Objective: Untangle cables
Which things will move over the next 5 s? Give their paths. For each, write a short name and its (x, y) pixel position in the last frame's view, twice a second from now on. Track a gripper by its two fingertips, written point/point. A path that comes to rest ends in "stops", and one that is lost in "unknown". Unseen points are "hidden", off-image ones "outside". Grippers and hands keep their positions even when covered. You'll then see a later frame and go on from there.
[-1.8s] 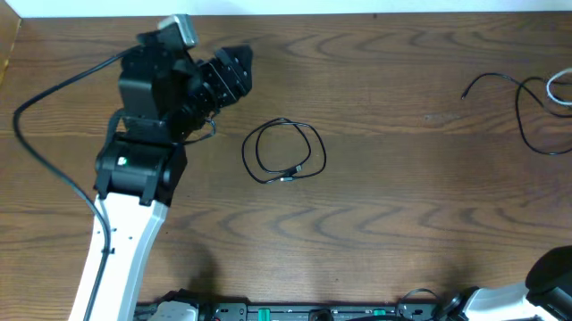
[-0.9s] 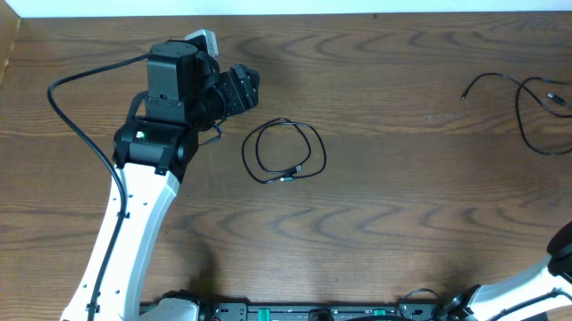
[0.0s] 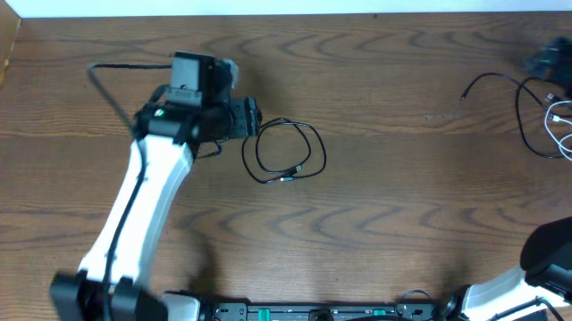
black USB cable: (284, 152) (284, 152) (284, 152) (285, 152) (287, 152) (292, 128) (299, 91) (295, 68) (288, 64) (277, 61) (264, 64)
robot's left gripper: (232, 121)/(261, 118) (239, 143)/(261, 141) (241, 133)/(260, 135) (245, 138)/(260, 142) (255, 138)/(256, 139) (272, 82)/(274, 82) (277, 41)/(279, 42) (269, 0)/outside outside outside (245, 2)/(245, 1)
robot's right gripper: (522, 60)/(562, 85) (467, 57)/(508, 74) (460, 60)/(501, 76) (459, 64)/(500, 80) (446, 69)/(488, 84) (404, 65)/(441, 73) (371, 70)/(399, 61) (334, 92)/(357, 69) (311, 80)/(326, 49) (271, 71)/(274, 60) (329, 52)/(330, 52)

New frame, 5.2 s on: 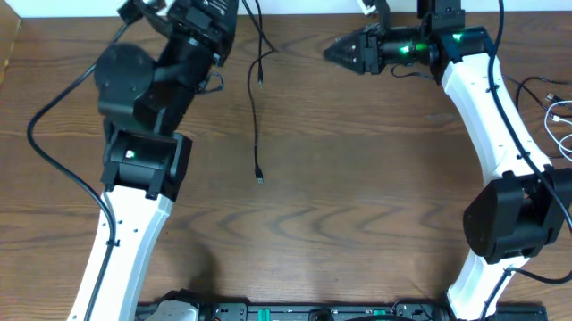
black USB cable: (258, 66) (275, 62) (267, 70) (292, 79) (408, 81) (491, 82) (521, 96) stops
robot's left gripper: outside outside outside outside (236, 72)/(261, 47) (235, 71)/(262, 49) (233, 66)/(270, 57) (215, 73)/(263, 82) (213, 90)/(261, 100) stops
robot's right gripper: (324, 55)/(331, 49) (290, 66)/(290, 41) (253, 65)/(253, 65) (314, 44)/(314, 44) (411, 41)/(411, 41) outside (565, 44)/outside (480, 111)/(536, 120) (488, 158)/(553, 165) (482, 146)/(552, 144) (441, 147)/(502, 137)

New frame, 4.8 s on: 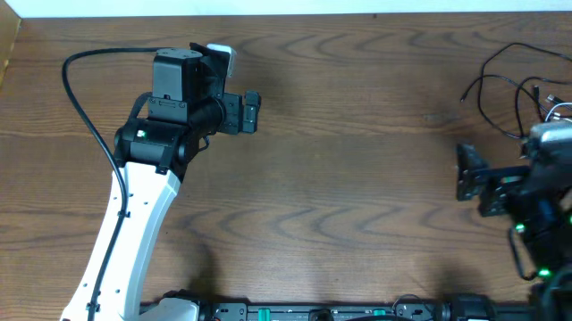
robot's left gripper: (212, 90)/(260, 99) (212, 90)/(259, 99) (212, 90)/(259, 99) (212, 90)/(259, 99) (212, 95)/(259, 104) (196, 88)/(248, 101) (182, 140)/(233, 152) (173, 176)/(222, 182) (168, 181)/(217, 183) stops
robot's right gripper: (457, 143)/(522, 135) (420, 167)/(473, 156) (411, 184)/(460, 175) stops

